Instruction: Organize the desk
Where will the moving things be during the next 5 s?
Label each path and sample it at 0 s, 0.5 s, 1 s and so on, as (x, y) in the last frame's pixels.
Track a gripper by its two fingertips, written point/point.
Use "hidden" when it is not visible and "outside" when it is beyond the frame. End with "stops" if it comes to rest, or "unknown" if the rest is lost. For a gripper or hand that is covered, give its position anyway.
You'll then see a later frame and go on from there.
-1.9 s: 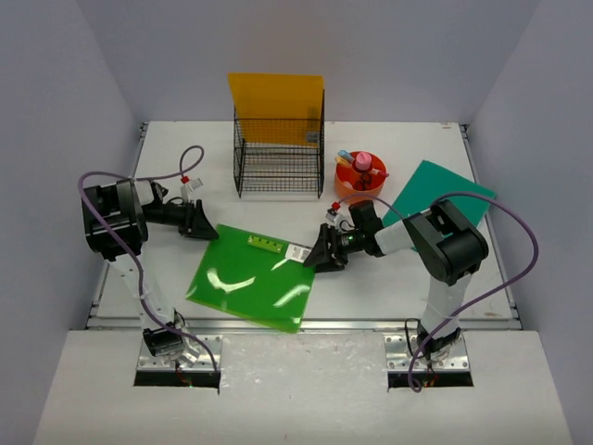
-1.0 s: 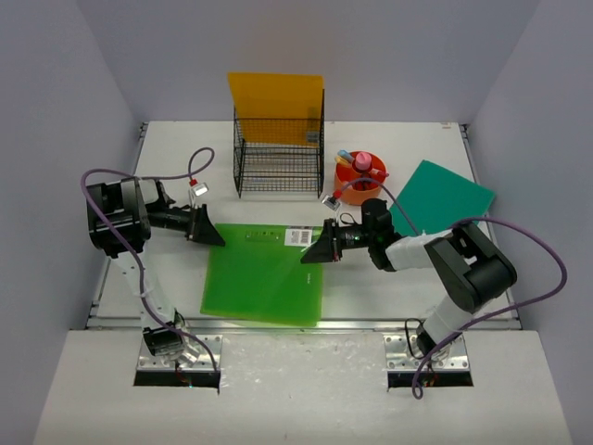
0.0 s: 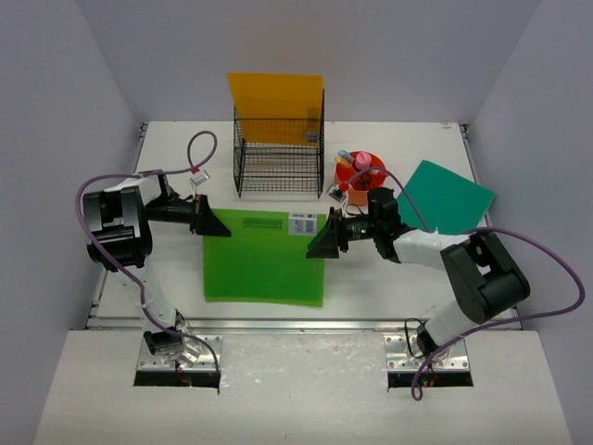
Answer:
translucent green folder: (264, 258) (266, 263) (284, 260) (295, 255) (307, 230) (297, 174) (293, 164) (291, 149) (286, 126) (278, 94) (278, 83)
robot's left gripper: (232, 233)/(232, 233) (240, 233)/(240, 233) (267, 225)/(267, 225) (278, 221)/(278, 222) (226, 176)/(236, 188) (228, 167)/(237, 180) (258, 168)/(262, 178) (265, 137)/(265, 137) (261, 123)/(261, 123) (255, 86)/(255, 86) (259, 78)/(259, 78)
robot's right gripper: (307, 254)/(308, 248) (339, 234)/(341, 211) (309, 243)/(307, 221) (297, 234)/(297, 233) (317, 219)/(317, 218) (321, 162)/(321, 161) (322, 152)/(322, 151) (323, 123)/(324, 122) (320, 133)/(321, 131) (307, 95)/(309, 93) (305, 91)/(307, 89)

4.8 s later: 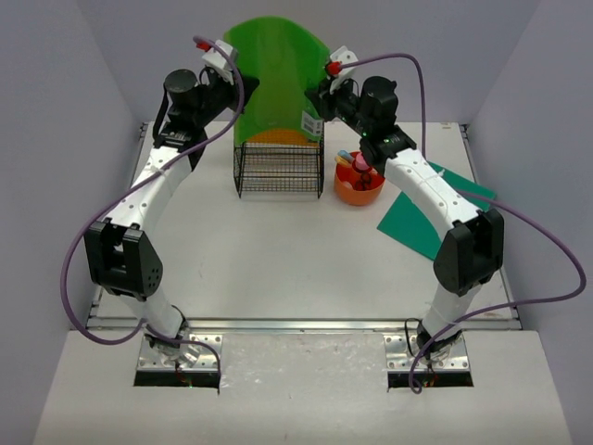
translucent green folder: (278, 83) (278, 83) (279, 86) (280, 95) (279, 105) (280, 115) (279, 124) (277, 132) (283, 142) (293, 151) (290, 153)
black wire file rack: (279, 154) (279, 154) (279, 154) (279, 154) (279, 154) (279, 155) (279, 155) (279, 156) (280, 157) (285, 164) (283, 167)
yellow folder: (277, 108) (277, 108) (277, 108) (277, 108) (277, 108) (276, 105) (276, 105) (276, 110) (276, 111) (277, 119) (274, 122)
robot's left gripper: (257, 78)/(257, 78) (261, 80)/(261, 80) (262, 84)/(262, 84) (262, 91)/(262, 91) (261, 103)/(261, 103) (262, 116)/(262, 116) (247, 110)/(263, 118) (217, 57)/(246, 73) (248, 127)/(266, 141) (293, 156)/(305, 173) (279, 156)/(292, 171)
robot's right gripper: (307, 90)/(309, 89) (305, 93)/(307, 91) (305, 96)/(307, 95) (306, 104)/(308, 103) (302, 115)/(304, 114) (302, 126)/(304, 125) (294, 141)/(312, 124) (321, 102)/(348, 78) (392, 170)/(418, 166) (444, 216)/(465, 230) (444, 232)/(460, 246)

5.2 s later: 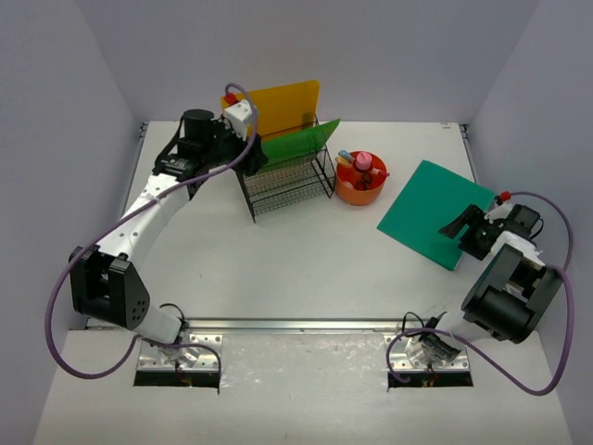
translucent green folder: (288, 150) (287, 132) (296, 124) (293, 134) (292, 137) (292, 137) (293, 136) (291, 135) (283, 132) stops
black wire file rack: (282, 167) (284, 164) (294, 153) (294, 153) (294, 153) (294, 153) (295, 151) (293, 150) (285, 148) stops
yellow folder: (273, 121) (278, 117) (292, 107) (292, 106) (292, 106) (292, 106) (293, 104) (291, 103) (281, 101) stops
robot's left gripper: (253, 149)/(265, 158) (245, 122)/(250, 126) (245, 112)/(254, 123) (205, 85)/(236, 106) (216, 160)/(234, 165) (238, 165)/(249, 166) (246, 155)/(251, 155) (246, 152)/(246, 152) (238, 153)/(238, 153) (220, 158)/(244, 154) (229, 146)/(254, 153)
robot's right gripper: (442, 230)/(458, 243) (439, 225)/(454, 234) (436, 225)/(450, 231) (439, 228)/(456, 238) (443, 234)/(459, 247) (442, 234)/(458, 247) (442, 235)/(458, 247) (442, 234)/(458, 247) (442, 234)/(458, 247) (441, 236)/(456, 249) (448, 235)/(470, 249)

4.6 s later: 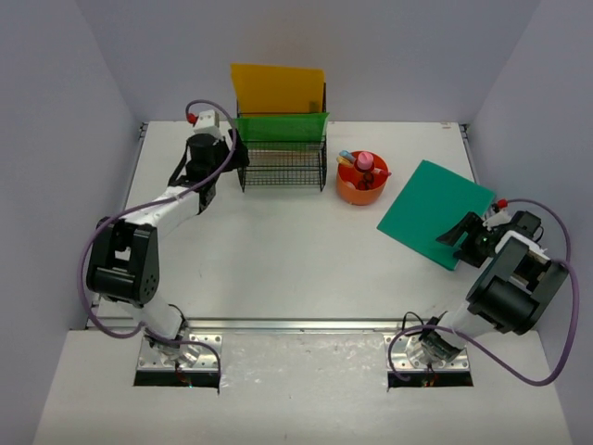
teal folder: (436, 215) (436, 215) (436, 215) (430, 212) (415, 225) (404, 239) (391, 252) (364, 269) (360, 272) (360, 272) (363, 263)
robot's left gripper: (219, 152)/(244, 149) (240, 156)/(263, 167) (265, 169)/(283, 185) (268, 168)/(287, 183) (269, 174)/(286, 190) (287, 194)/(302, 208) (302, 234)/(316, 247) (301, 251)/(316, 264) (289, 227)/(305, 240) (297, 258)/(310, 260) (323, 250)/(334, 251)
robot's right gripper: (439, 239)/(453, 252) (455, 235)/(478, 249) (445, 251)/(464, 264) (453, 249)/(453, 249) (445, 264)/(445, 264) (431, 282)/(431, 282) (428, 301)/(428, 301) (418, 287)/(418, 287) (403, 272)/(407, 265) (397, 255)/(405, 256) (376, 256)/(380, 258)

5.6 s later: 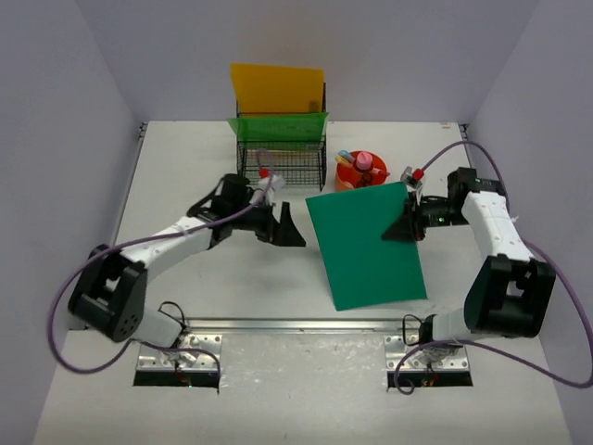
teal folder: (367, 246) (362, 256) (357, 267) (353, 276) (353, 277) (354, 272) (359, 243) (357, 226) (355, 210) (352, 194) (331, 194)
robot's left gripper: (291, 237)/(305, 244) (265, 247)/(273, 257) (265, 256)/(272, 263) (264, 261)/(271, 267) (264, 251)/(271, 261) (264, 248)/(271, 260) (264, 221)/(273, 236) (264, 175)/(276, 200) (296, 176)/(297, 206) (316, 176)/(317, 190) (308, 190)/(308, 190)
robot's right gripper: (382, 236)/(383, 234) (387, 232)/(388, 228) (377, 265)/(378, 264) (375, 282)/(375, 280) (376, 280)/(377, 278) (372, 291)/(373, 290) (383, 254)/(384, 250) (390, 208)/(390, 204) (389, 191)/(389, 188) (377, 195)/(377, 192) (365, 184)/(365, 179)

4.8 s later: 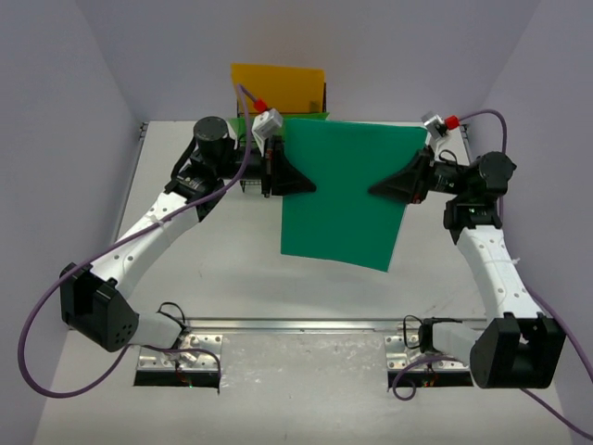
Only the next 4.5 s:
teal folder: (348, 190) (306, 199) (298, 221) (292, 209) (284, 180) (277, 153) (276, 124) (276, 116) (276, 118) (279, 121)
robot's left gripper: (317, 186)/(317, 186) (285, 188)/(285, 188) (285, 201)/(285, 201) (275, 192)/(275, 192) (259, 164)/(259, 164) (249, 145)/(249, 145) (252, 119)/(252, 119) (257, 109)/(257, 109) (258, 111)/(258, 111) (263, 115)/(263, 115)
robot's right gripper: (369, 189)/(368, 187) (362, 183)/(363, 180) (346, 204)/(348, 207) (334, 207)/(336, 211) (325, 185)/(326, 184) (309, 166)/(311, 164) (310, 142)/(312, 139) (311, 135)/(313, 132) (308, 137)/(310, 134) (310, 142)/(312, 139)

